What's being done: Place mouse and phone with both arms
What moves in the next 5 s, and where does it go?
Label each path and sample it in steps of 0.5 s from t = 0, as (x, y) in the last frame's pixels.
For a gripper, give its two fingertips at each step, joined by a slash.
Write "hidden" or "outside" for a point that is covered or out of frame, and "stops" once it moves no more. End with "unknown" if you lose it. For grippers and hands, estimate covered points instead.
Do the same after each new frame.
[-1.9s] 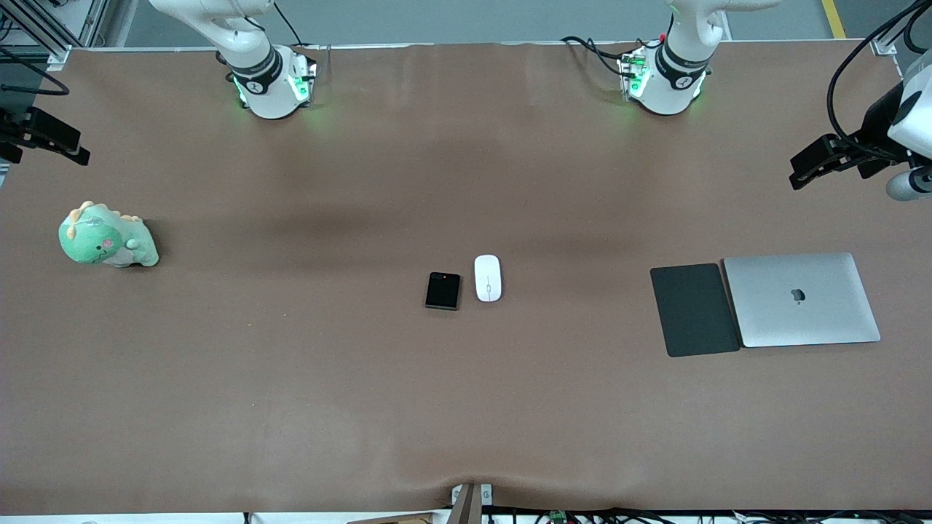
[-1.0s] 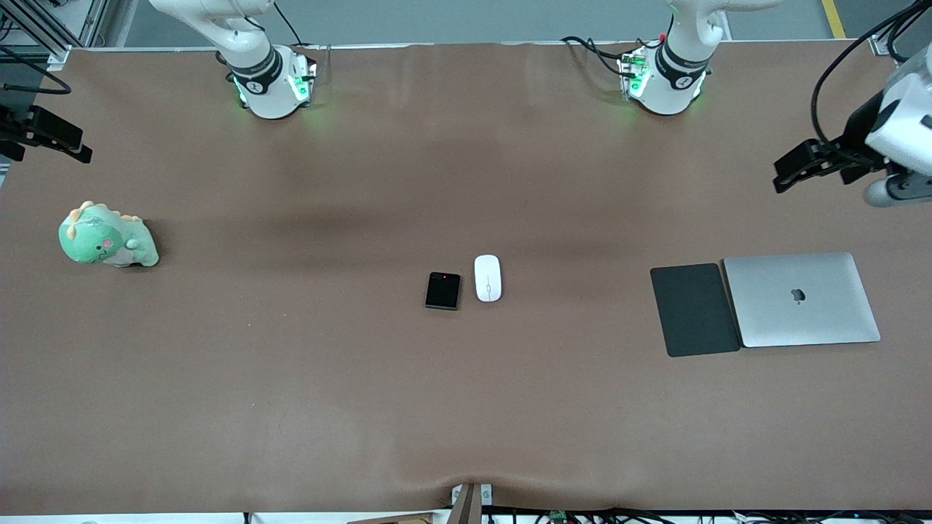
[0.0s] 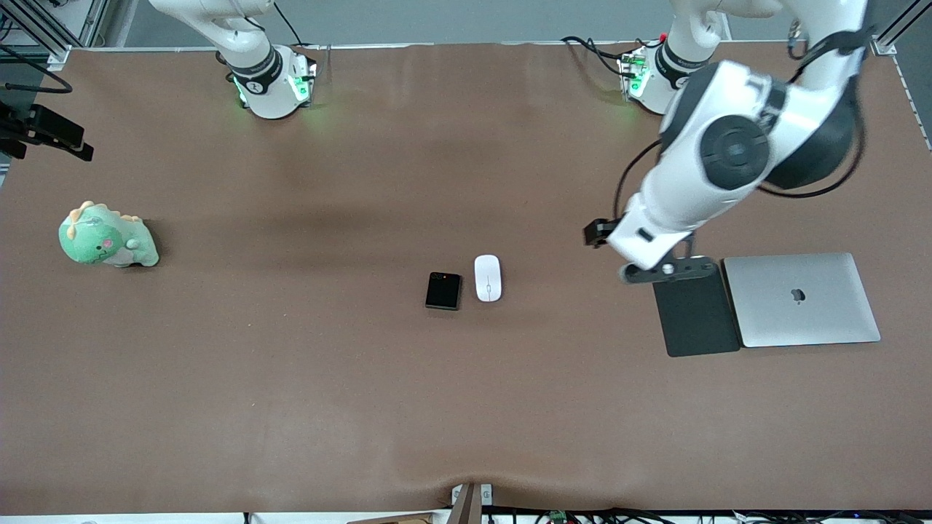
robot's left gripper: (595, 244)/(645, 239) (523, 253)/(567, 245) (489, 269)/(530, 263) (473, 275)/(509, 271) (476, 279)/(509, 276) (473, 279)/(506, 276) (472, 279)/(504, 276) (475, 277)/(499, 276) (480, 285)/(504, 283) (529, 305)/(555, 303) (613, 316)/(640, 314)
robot's right gripper: (29, 153)/(91, 155) (51, 158)/(113, 157) (156, 215)/(211, 205) (190, 257)/(241, 248) (215, 279)/(262, 270) (232, 291)/(276, 283) (251, 296)/(293, 291) (293, 301)/(334, 299) (316, 302)/(357, 303) (362, 299)/(402, 302) (412, 298)/(451, 298)

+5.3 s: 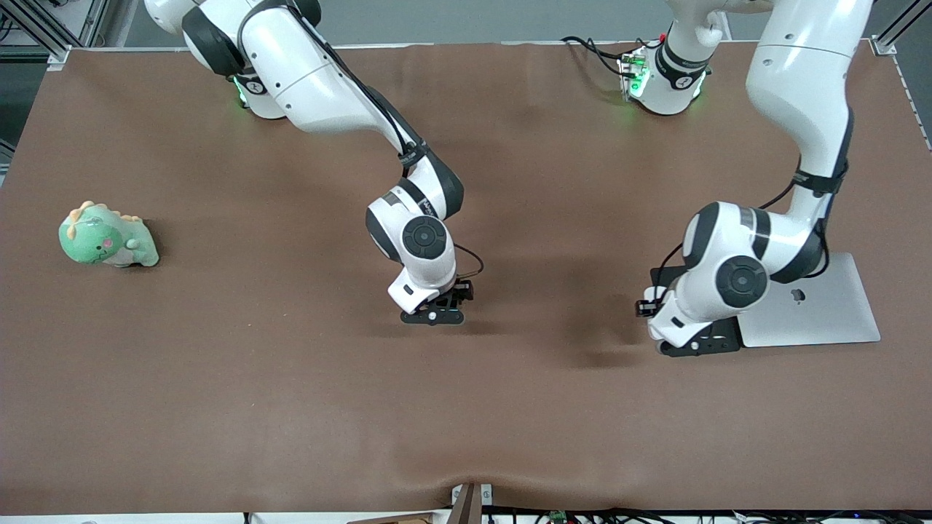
white computer mouse: (660, 311) (677, 307) (695, 303) (696, 304) (697, 306) (696, 307) stops
small black phone: (443, 290) (443, 290) (442, 290) (428, 299) (411, 307) (337, 304) (262, 301) (195, 297) (191, 285) (169, 275) (173, 274)
robot's left gripper: (645, 313)/(671, 311) (670, 305)/(696, 302) (682, 304)/(707, 301) (689, 305)/(714, 302) (685, 307)/(710, 304) (683, 308)/(708, 306) (682, 310)/(706, 308) (681, 311)/(706, 309) (679, 313)/(708, 311) (690, 321)/(730, 317) (729, 303)/(780, 297)
robot's right gripper: (420, 299)/(458, 300) (420, 301)/(457, 303) (421, 299)/(457, 306) (427, 306)/(457, 313) (391, 317)/(423, 327) (299, 319)/(334, 328) (233, 312)/(267, 320) (177, 312)/(209, 315) (173, 295)/(202, 299) (153, 285)/(182, 289) (156, 284)/(191, 288)

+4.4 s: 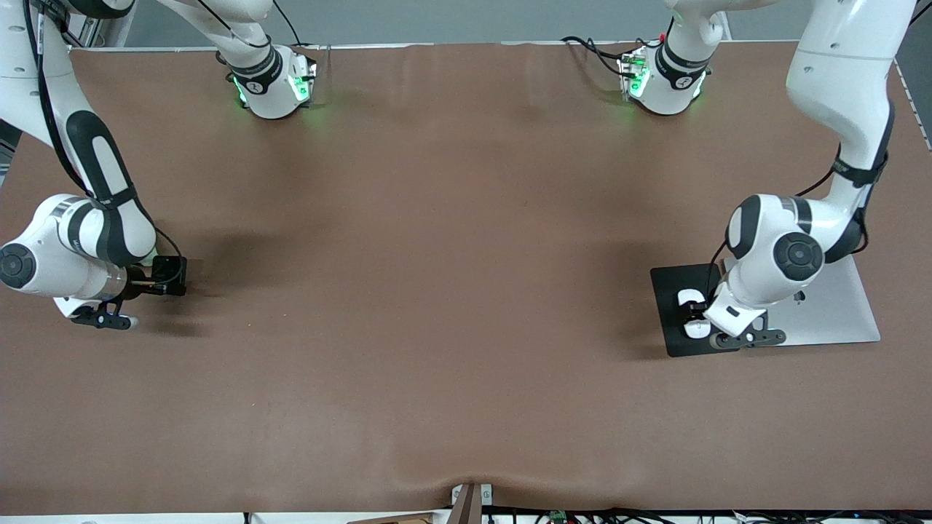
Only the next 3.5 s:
robot's left gripper: (685, 321)/(725, 318) (726, 305)/(775, 300) (761, 277)/(819, 270) (777, 239)/(839, 230) (787, 214)/(852, 207) (783, 196)/(847, 190) (782, 176)/(846, 171) (786, 174)/(850, 170)
robot's right gripper: (152, 286)/(180, 290) (155, 284)/(189, 288) (165, 288)/(203, 288) (163, 280)/(205, 276) (152, 249)/(202, 242) (68, 213)/(127, 210) (66, 196)/(121, 198) (52, 186)/(110, 189)

